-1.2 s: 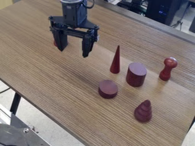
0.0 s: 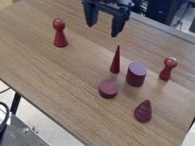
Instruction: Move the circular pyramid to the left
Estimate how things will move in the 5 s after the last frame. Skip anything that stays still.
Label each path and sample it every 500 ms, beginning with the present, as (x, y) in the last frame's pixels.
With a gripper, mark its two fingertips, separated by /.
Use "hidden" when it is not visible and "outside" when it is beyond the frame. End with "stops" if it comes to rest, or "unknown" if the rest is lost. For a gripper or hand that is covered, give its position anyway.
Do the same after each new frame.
slender red wooden cone: (116, 62) (116, 62) (116, 62) (117, 62) (119, 60) (120, 59) (121, 59) (119, 57) (99, 47) (74, 34) (50, 20)
black robot gripper: (90, 27)/(113, 37) (99, 38)/(122, 47) (107, 49)/(131, 58) (113, 59)/(136, 67) (109, 58)/(132, 65) (110, 56)/(131, 62) (115, 55)/(130, 58) (116, 53)/(122, 53) (94, 43)/(100, 43) (69, 29)/(75, 29) (43, 16)/(49, 15)

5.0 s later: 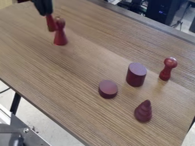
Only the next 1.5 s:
slender red wooden cone: (50, 20) (46, 25) (43, 29) (39, 34)
black robot gripper: (43, 16)/(49, 15) (40, 21)/(46, 19) (37, 26)/(44, 24) (34, 30)/(41, 29)

